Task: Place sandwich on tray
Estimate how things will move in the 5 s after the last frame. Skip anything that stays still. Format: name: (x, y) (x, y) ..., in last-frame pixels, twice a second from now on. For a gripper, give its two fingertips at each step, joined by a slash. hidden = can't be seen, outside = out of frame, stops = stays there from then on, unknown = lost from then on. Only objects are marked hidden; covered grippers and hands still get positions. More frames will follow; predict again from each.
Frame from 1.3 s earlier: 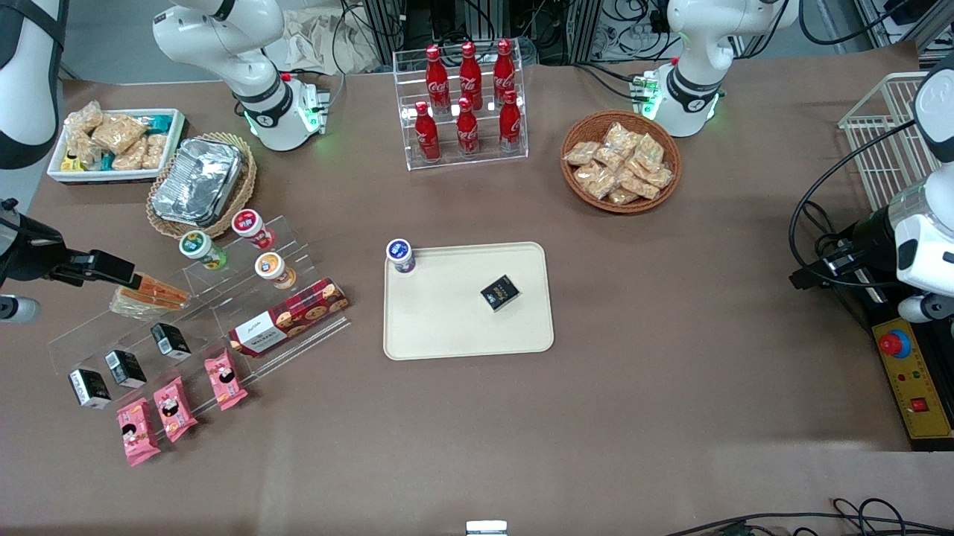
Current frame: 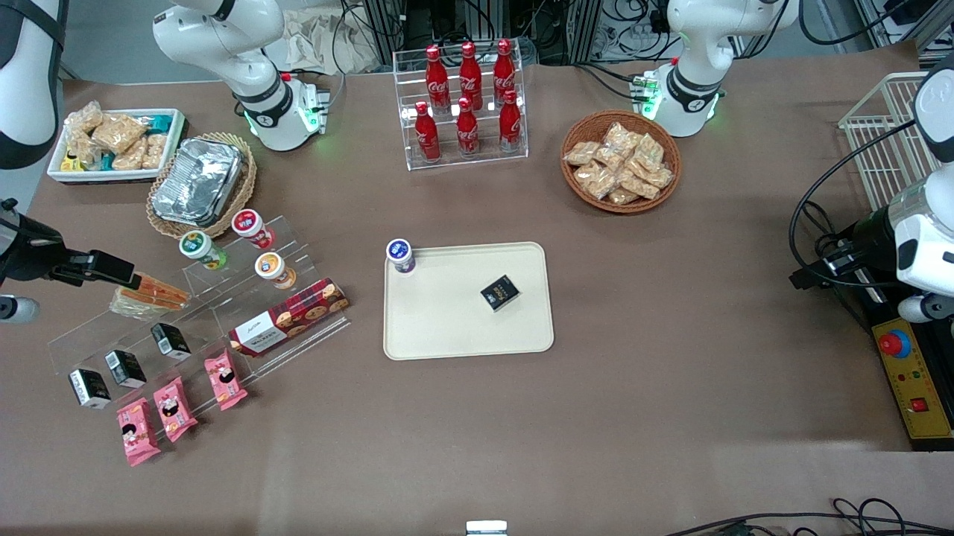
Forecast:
wrapped sandwich: (149, 295) (149, 295) (149, 295) (149, 295) (149, 295) (149, 295) (149, 295) (148, 296) (158, 296) (169, 295) (207, 300)
left gripper: (140, 278)/(139, 284) (115, 272)/(114, 280) (97, 273)/(95, 281) (83, 263)/(102, 294) (93, 256)/(108, 302) (113, 262)/(121, 308) (127, 271)/(132, 310) (129, 281)/(136, 302) (143, 280)/(147, 296) (160, 279)/(159, 290) (201, 282)/(196, 291)

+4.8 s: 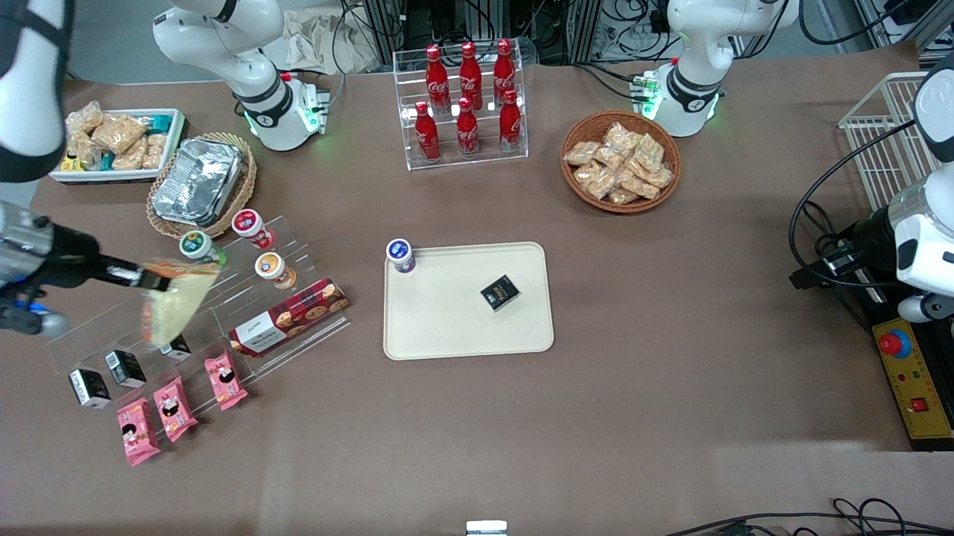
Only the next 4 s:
wrapped sandwich: (176, 295) (260, 309) (344, 322) (440, 333) (462, 328) stops
left gripper: (170, 278)/(167, 286) (256, 290)/(248, 300) (342, 301)/(329, 315) (441, 320)/(424, 327) (465, 316)/(447, 326) (458, 310)/(427, 328) (384, 298)/(367, 312) (306, 285)/(301, 298) (210, 275)/(207, 289)

